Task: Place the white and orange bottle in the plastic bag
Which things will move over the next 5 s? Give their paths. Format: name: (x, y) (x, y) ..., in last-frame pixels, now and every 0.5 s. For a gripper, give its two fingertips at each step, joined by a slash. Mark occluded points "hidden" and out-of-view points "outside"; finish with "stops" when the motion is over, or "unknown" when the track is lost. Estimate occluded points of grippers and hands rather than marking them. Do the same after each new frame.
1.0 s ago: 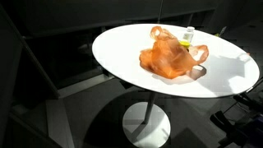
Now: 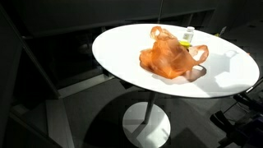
white and orange bottle: (188, 36) (188, 36) (188, 36) (188, 36) (188, 36) (188, 36) (188, 36) (188, 36) (187, 35) (187, 27) (187, 19)
gripper: outside (251, 15)/(247, 21) (228, 20)/(218, 25) (219, 22)/(209, 27) (219, 20)/(207, 25) (210, 21)/(198, 25) (203, 26)/(190, 29) (197, 29)/(186, 31) (191, 28)/(185, 29) (191, 21)/(185, 22) (189, 9)/(184, 10)

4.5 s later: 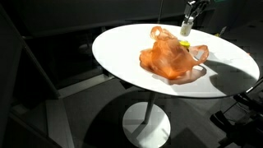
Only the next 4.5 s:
white and orange bottle: (187, 27) (187, 19) (187, 12) (188, 13) (185, 13) (181, 18) (177, 22) (174, 27) (170, 38) (166, 48)
gripper: (191, 20)/(185, 21) (189, 9)/(184, 9) (194, 2)/(189, 1) (194, 3)/(190, 3) (190, 3)/(186, 3) (184, 4)/(179, 4) (181, 10)/(177, 10) (179, 16)/(175, 17) (176, 24)/(172, 26) (179, 21)/(171, 24)

